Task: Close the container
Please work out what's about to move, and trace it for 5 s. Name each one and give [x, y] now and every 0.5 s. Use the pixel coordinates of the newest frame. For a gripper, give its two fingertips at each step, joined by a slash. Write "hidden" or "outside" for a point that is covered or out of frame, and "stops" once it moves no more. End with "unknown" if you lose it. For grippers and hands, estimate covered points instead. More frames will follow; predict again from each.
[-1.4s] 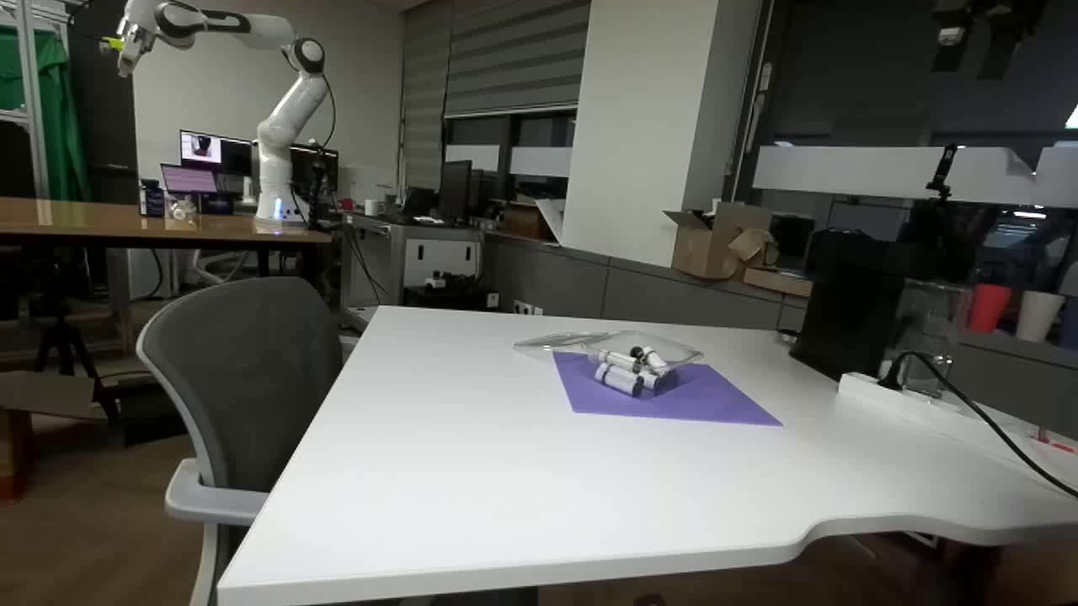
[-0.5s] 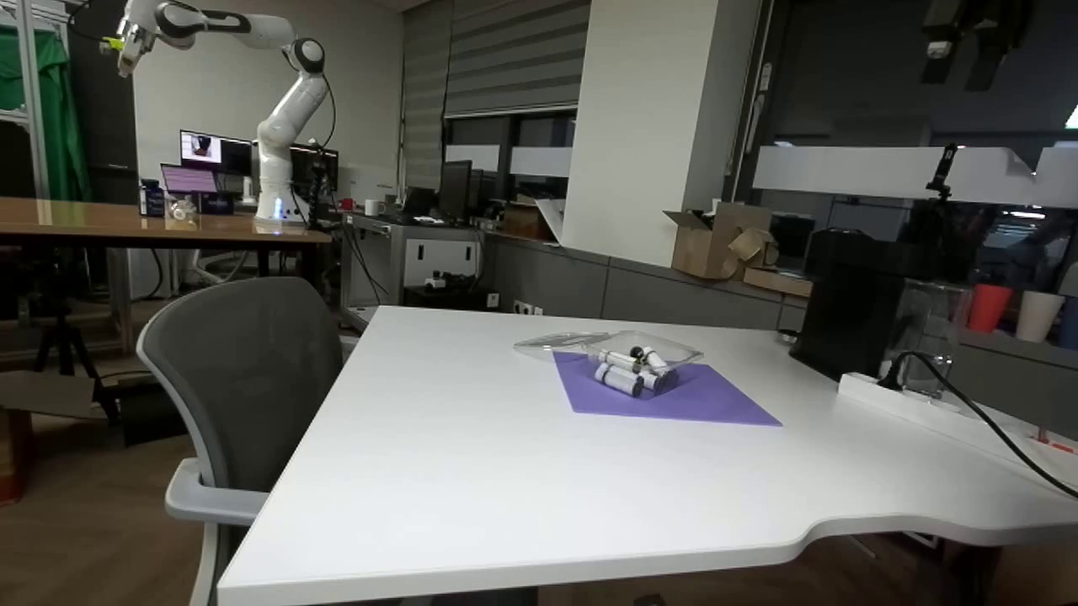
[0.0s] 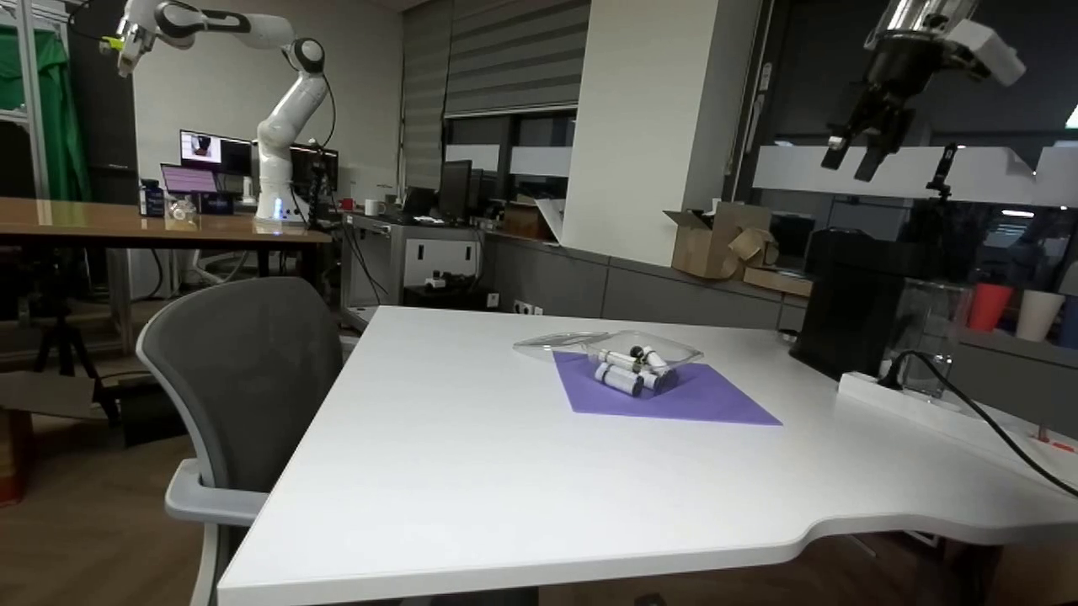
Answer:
gripper: [857, 180]/[828, 170] [789, 243]/[763, 226] [788, 241]/[763, 224] [787, 242]/[762, 224] [755, 245]/[730, 232] [694, 281]/[673, 265] [652, 316]/[632, 300] [625, 342]/[606, 323] [612, 350]/[594, 323] [606, 322]/[594, 286] [614, 285]/[616, 240]

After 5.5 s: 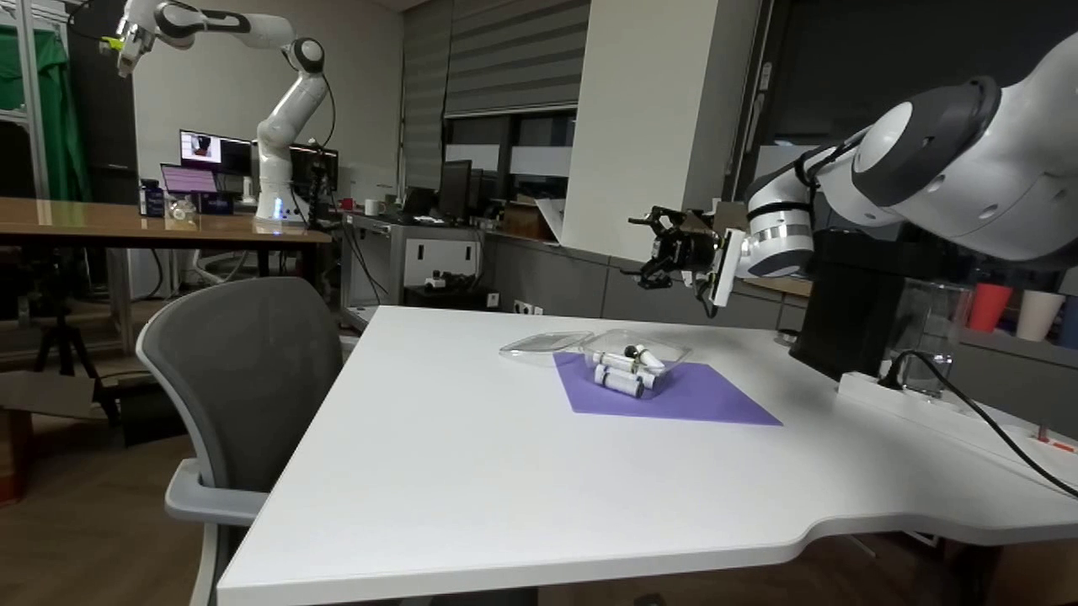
clear plastic container with hinged lid: [608, 359] [608, 359] [608, 359] [608, 359] [608, 359] [608, 359] [607, 359] [605, 359] [601, 355] [597, 344] [603, 332]
gripper: [622, 271]/[630, 225] [615, 292]/[610, 252] [617, 293]/[613, 252] [615, 295]/[611, 255] [595, 319]/[587, 283] [586, 327]/[573, 298] [597, 335]/[581, 312] [590, 340]/[576, 311] [581, 336]/[570, 300] [580, 316]/[578, 272] [587, 287]/[597, 240]

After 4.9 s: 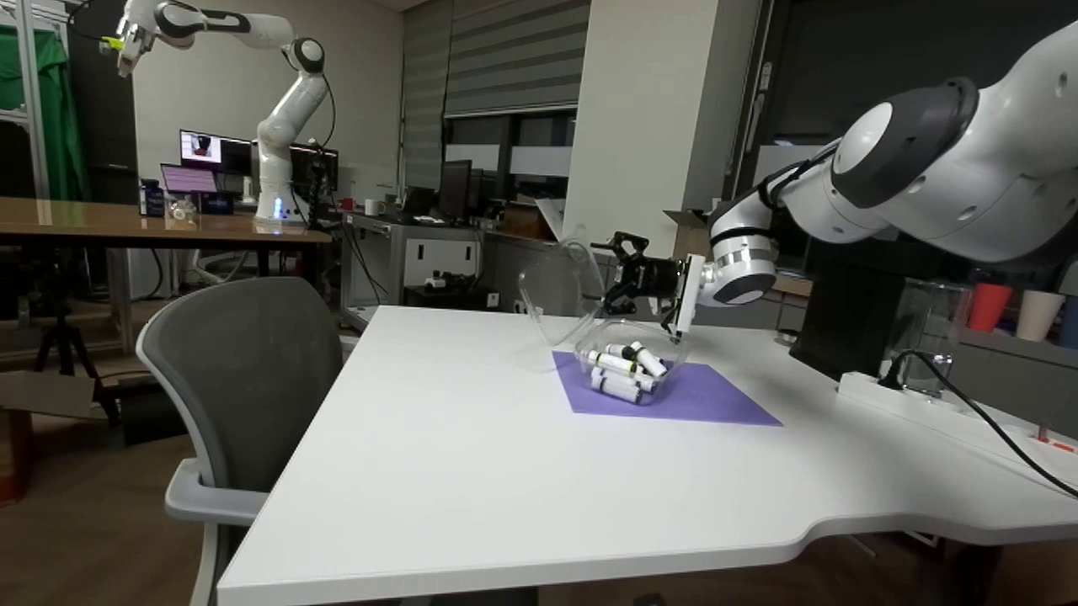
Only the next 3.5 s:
clear plastic container with hinged lid: [600, 330] [612, 337] [613, 339] [617, 346] [620, 354] [625, 362] stops
gripper: [585, 296]/[592, 249] [594, 270]/[607, 224] [605, 266]/[615, 222] [628, 259]/[630, 215] [643, 286]/[631, 242] [660, 305]/[634, 264] [687, 318]/[647, 284] [681, 306]/[643, 279]

